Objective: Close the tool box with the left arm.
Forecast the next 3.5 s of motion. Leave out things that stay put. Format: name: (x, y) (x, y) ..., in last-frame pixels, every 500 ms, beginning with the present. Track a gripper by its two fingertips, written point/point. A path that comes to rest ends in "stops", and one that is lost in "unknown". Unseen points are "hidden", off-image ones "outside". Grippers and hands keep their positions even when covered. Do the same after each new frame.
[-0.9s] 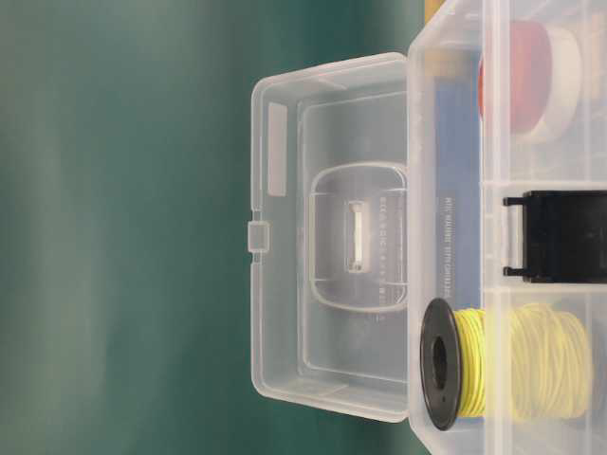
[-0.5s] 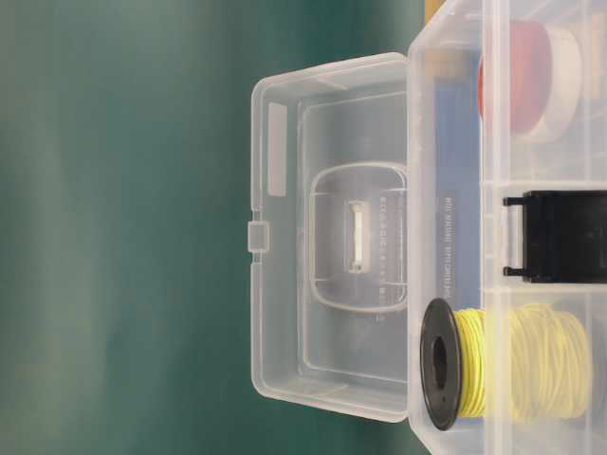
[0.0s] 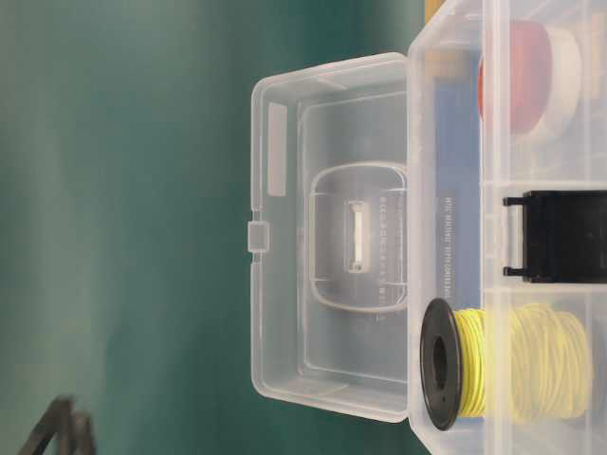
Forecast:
translucent plastic toolbox lid: (331, 237) (331, 237) (331, 237) (339, 235) (358, 230) (377, 225) (393, 225) (408, 228)
black robot gripper: (68, 398)/(83, 413) (180, 293)/(182, 298) (245, 283)/(249, 288) (278, 290)/(285, 304) (268, 323)/(276, 356) (258, 355)/(267, 409) outside outside

